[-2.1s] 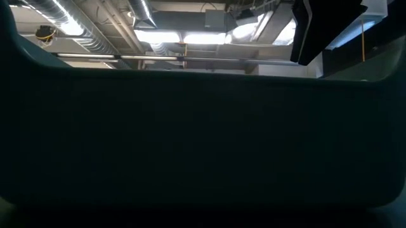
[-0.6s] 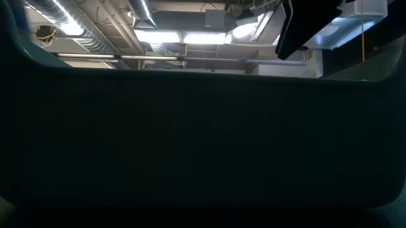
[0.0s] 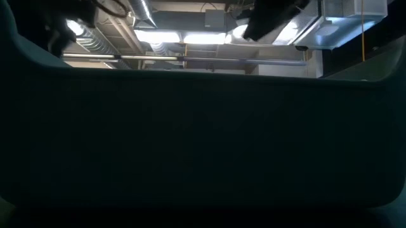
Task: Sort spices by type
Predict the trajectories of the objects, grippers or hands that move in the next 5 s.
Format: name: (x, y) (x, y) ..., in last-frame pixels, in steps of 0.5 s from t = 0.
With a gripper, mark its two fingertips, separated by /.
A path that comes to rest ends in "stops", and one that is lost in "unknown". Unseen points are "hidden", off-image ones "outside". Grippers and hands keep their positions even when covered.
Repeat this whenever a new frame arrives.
robot's left gripper: (58, 83)/(50, 84) (65, 101)/(56, 103) (67, 101)/(55, 105) (70, 64)/(59, 59) (47, 37)/(23, 14) outside outside outside outside outside outside
robot's right gripper: (243, 29)/(252, 31) (209, 28)/(225, 31) (193, 12)/(209, 19) (195, 15)/(210, 21) (196, 16)/(211, 21) (196, 16)/(211, 21) (198, 21)/(212, 25) (201, 27)/(214, 30) (201, 27)/(214, 30) (199, 25)/(213, 29) (197, 23)/(211, 28)

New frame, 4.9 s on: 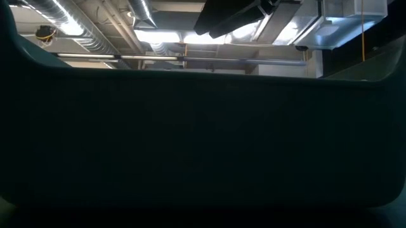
robot's left gripper: outside outside outside outside outside (66, 21)/(64, 2) (113, 47)/(121, 42) (122, 70)/(132, 71) (125, 103)/(134, 106) (126, 111)/(137, 114) (126, 109)/(137, 114)
robot's right gripper: (197, 23)/(211, 28) (197, 23)/(210, 27) (197, 23)/(210, 27) (197, 23)/(210, 27) (198, 24)/(211, 28) (197, 29)/(209, 30) (229, 28)/(237, 28) (269, 52)/(275, 45) (265, 48)/(269, 39) stops

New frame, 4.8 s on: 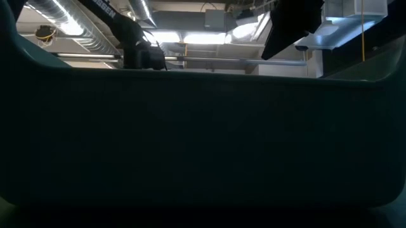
robot's left gripper: (126, 110)/(137, 114) (126, 99)/(137, 102) (137, 69)/(146, 66) (135, 45)/(138, 31) (108, 20)/outside (90, 3)/outside outside outside outside outside outside
robot's right gripper: (263, 50)/(267, 39) (263, 50)/(266, 38) (268, 47)/(269, 35) (285, 55)/(285, 45) (287, 70)/(287, 63) (277, 69)/(278, 64) (274, 66)/(275, 61) (273, 66)/(275, 60) stops

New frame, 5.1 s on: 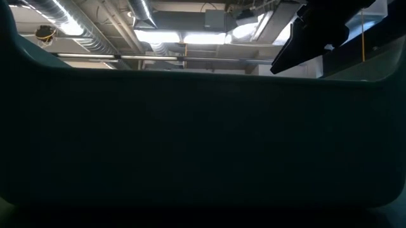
robot's left gripper: outside outside (34, 9)/outside (133, 46)/(138, 35) (148, 92)/(152, 92) (139, 109)/(141, 112) (144, 90)/(146, 90) (150, 71)/(154, 68) (140, 90)/(146, 84) (156, 86)/(162, 76) (165, 76)/(173, 70)
robot's right gripper: (271, 64)/(272, 58) (270, 63)/(271, 58) (269, 62)/(270, 58) (272, 65)/(268, 56) (266, 78)/(262, 68) (261, 90)/(255, 82) (260, 92)/(253, 83) (257, 92)/(252, 83) (240, 90)/(240, 85) (225, 84)/(230, 83) (216, 100)/(223, 97)

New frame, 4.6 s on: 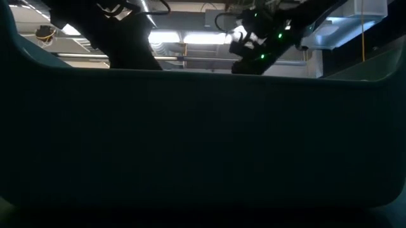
teal plastic bin: (202, 127) (202, 127) (202, 127) (202, 127) (207, 128) (212, 129) (216, 129) (220, 130) (223, 130) stops
robot's left gripper: (157, 84)/(164, 76) (165, 75)/(175, 69) (168, 78)/(181, 75) (180, 102)/(194, 100) (188, 124)/(202, 122) (189, 130)/(203, 128) (187, 129)/(200, 128) (189, 131)/(198, 131) (193, 126)/(200, 126) (189, 83)/(197, 82) (151, 44)/(157, 39)
robot's right gripper: (223, 88)/(229, 86) (216, 99)/(223, 97) (215, 96)/(222, 94) (216, 98)/(223, 95) stops

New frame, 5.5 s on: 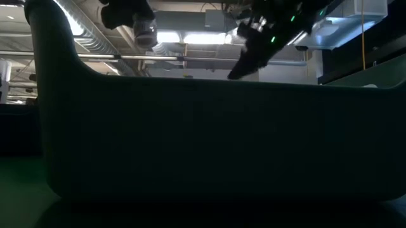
clear spice jar: (145, 31) (173, 20) (206, 19) (220, 64) hidden hidden hidden hidden hidden hidden hidden
robot's left gripper: (150, 30)/(151, 19) (173, 31)/(174, 12) outside (227, 65)/(241, 39) (217, 109)/(230, 99) (212, 98)/(231, 69) (207, 16)/outside (197, 59)/(195, 37) stops
robot's right gripper: (226, 70)/(229, 72) (266, 47)/(252, 57) (343, 0)/(305, 27) outside/(379, 17) outside/(397, 57) outside/(383, 59) outside/(388, 42) outside outside outside outside

